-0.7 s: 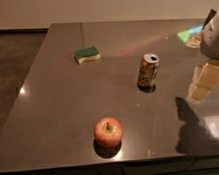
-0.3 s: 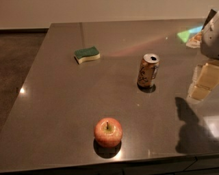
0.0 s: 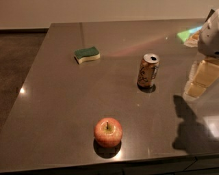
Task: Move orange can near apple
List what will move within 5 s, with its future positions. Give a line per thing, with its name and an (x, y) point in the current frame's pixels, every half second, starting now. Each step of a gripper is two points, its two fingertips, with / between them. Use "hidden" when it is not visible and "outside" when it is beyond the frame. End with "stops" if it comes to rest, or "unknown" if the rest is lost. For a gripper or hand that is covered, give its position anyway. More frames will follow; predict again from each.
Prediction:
orange soda can: (148, 71) (148, 71) (148, 71) (148, 71) (148, 71) (148, 72) (149, 72) (153, 80) (154, 93) (152, 106) (148, 117)
robot gripper: (185, 44)/(188, 98) (174, 43)/(170, 91) (166, 44)/(159, 87) (161, 44)/(151, 84) (155, 49)/(147, 79) (151, 54)/(145, 74) (152, 54)/(147, 74) (154, 60)/(154, 84) (151, 73)/(157, 98) (147, 87)/(157, 113) (141, 98)/(153, 125)

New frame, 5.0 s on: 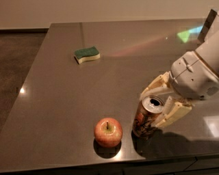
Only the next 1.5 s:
orange soda can: (148, 117) (146, 118) (143, 119) (142, 120)
robot gripper: (141, 98)/(153, 125) (137, 95)/(154, 132) (134, 91)/(154, 138) (132, 89)/(155, 142)

